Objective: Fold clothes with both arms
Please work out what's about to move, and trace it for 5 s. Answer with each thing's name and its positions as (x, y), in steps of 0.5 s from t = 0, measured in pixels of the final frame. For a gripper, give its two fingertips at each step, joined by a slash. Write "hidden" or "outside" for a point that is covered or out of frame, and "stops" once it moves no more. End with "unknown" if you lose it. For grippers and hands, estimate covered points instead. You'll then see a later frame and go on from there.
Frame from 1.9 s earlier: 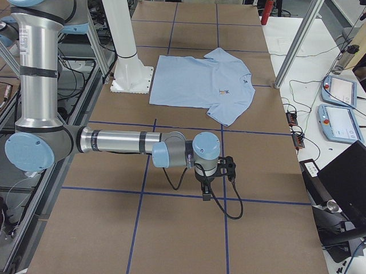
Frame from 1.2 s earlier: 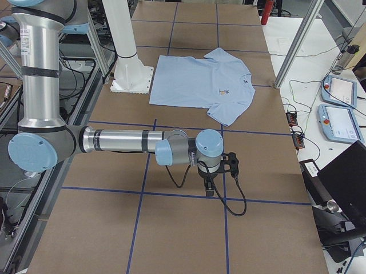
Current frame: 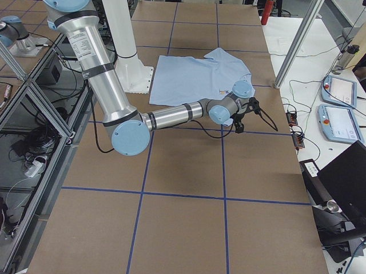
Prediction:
robot's right gripper: (231, 118)/(237, 132) (229, 113)/(233, 125) (225, 115)/(229, 126) (225, 118)/(228, 128) (227, 121)/(228, 125) (228, 118)/(228, 118) (228, 101)/(228, 101) (238, 89)/(238, 89) (239, 89)/(239, 89) (238, 85)/(239, 91) (236, 81)/(238, 90)

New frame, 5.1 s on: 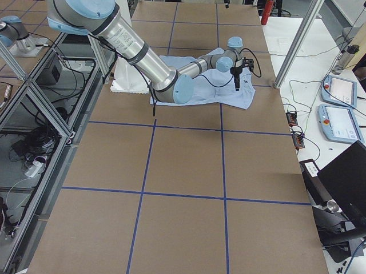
robot's left gripper: (228, 6)/(227, 10) (225, 25)/(227, 30) (220, 40)/(223, 45) (219, 45)/(222, 51) (218, 46)/(221, 51) (219, 48)/(221, 51) (220, 50)/(220, 50) (222, 49)/(222, 49) (226, 48)/(226, 48) (219, 61)/(220, 61) (233, 67)/(233, 67)
robot's right gripper: (236, 81)/(236, 90) (226, 81)/(227, 90) (218, 84)/(220, 93) stops

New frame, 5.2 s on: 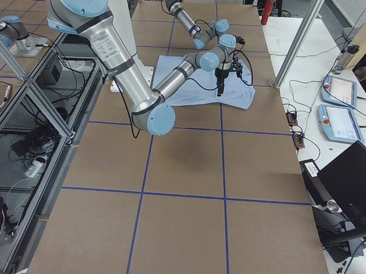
robot's left gripper: (235, 68)/(235, 68) (235, 66)/(238, 69) (224, 58)/(227, 63) (211, 43)/(212, 48) (203, 36)/(204, 41) (200, 35)/(201, 39) (198, 34)/(198, 38) (198, 34)/(198, 38) (198, 34)/(198, 38) (198, 34)/(198, 38) (182, 46)/(185, 50)
robot's right gripper: (218, 85)/(219, 96) (217, 88)/(218, 98) (215, 87)/(216, 97) (196, 86)/(195, 96) (172, 87)/(169, 97) (159, 92)/(155, 102) (155, 97)/(151, 107) (155, 99)/(152, 107) (154, 102)/(152, 105) (153, 102)/(153, 102) (155, 95)/(155, 95)

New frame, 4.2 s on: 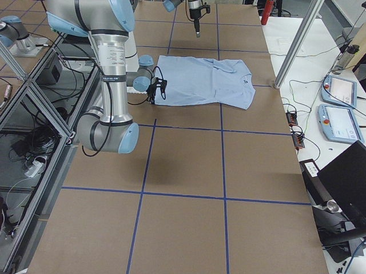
light blue t-shirt: (203, 82) (203, 81) (203, 81) (204, 81) (204, 81) (204, 81) (203, 81) (203, 80) (202, 79) (197, 80) (192, 80)
robot's left gripper: (198, 34)/(198, 38) (194, 38)/(195, 41) (172, 51)/(175, 56) (164, 53)/(167, 59) (162, 53)/(164, 59) (161, 55)/(163, 60) (162, 57)/(163, 59) (162, 55)/(162, 56) (159, 49)/(159, 49) (149, 42)/(149, 42) (150, 38)/(150, 38)
robot's right gripper: (153, 103)/(153, 104) (154, 98)/(154, 98) (155, 94)/(155, 94) (156, 93)/(156, 93) (156, 92)/(156, 93) (157, 92)/(157, 93) (157, 93)/(157, 93) (159, 93)/(159, 93) (153, 90)/(153, 91) (139, 85)/(139, 85) (144, 85)/(144, 85)

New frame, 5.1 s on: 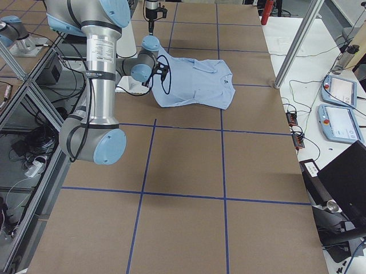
light blue t-shirt: (192, 80) (197, 80) (202, 81) (206, 81) (207, 81) stops
robot's left gripper: (151, 38)/(151, 38) (168, 38)/(168, 38) (189, 39)/(189, 40) (205, 40)/(205, 40) (215, 46)/(215, 46) (219, 51)/(219, 51) (219, 51)/(220, 53) (219, 46)/(222, 53) (219, 44)/(222, 51) stops
robot's right gripper: (146, 85)/(146, 86) (168, 82)/(168, 82) (190, 81)/(190, 82) (209, 86)/(209, 86) (224, 92)/(224, 92) (229, 94)/(229, 94) (230, 94)/(230, 96) (228, 89)/(225, 100) (204, 94)/(201, 105) (188, 96)/(185, 106) (185, 100)/(184, 107)

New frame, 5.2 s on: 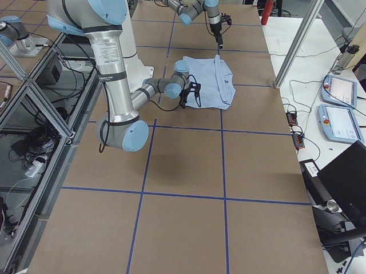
light blue t-shirt: (208, 83) (207, 84) (201, 86) (191, 90) (182, 94) stops
robot's left gripper: (218, 43)/(221, 49) (218, 43)/(221, 49) (217, 43)/(221, 49) (217, 43)/(220, 49) (213, 44)/(216, 50) (189, 54)/(194, 59) (171, 61)/(177, 67) (171, 63)/(177, 68) stops
robot's right gripper: (185, 103)/(184, 108) (184, 105)/(184, 106) (179, 104)/(179, 104) (155, 103)/(155, 104) (144, 99)/(142, 103) (168, 84)/(163, 95) (181, 82)/(176, 94) stops

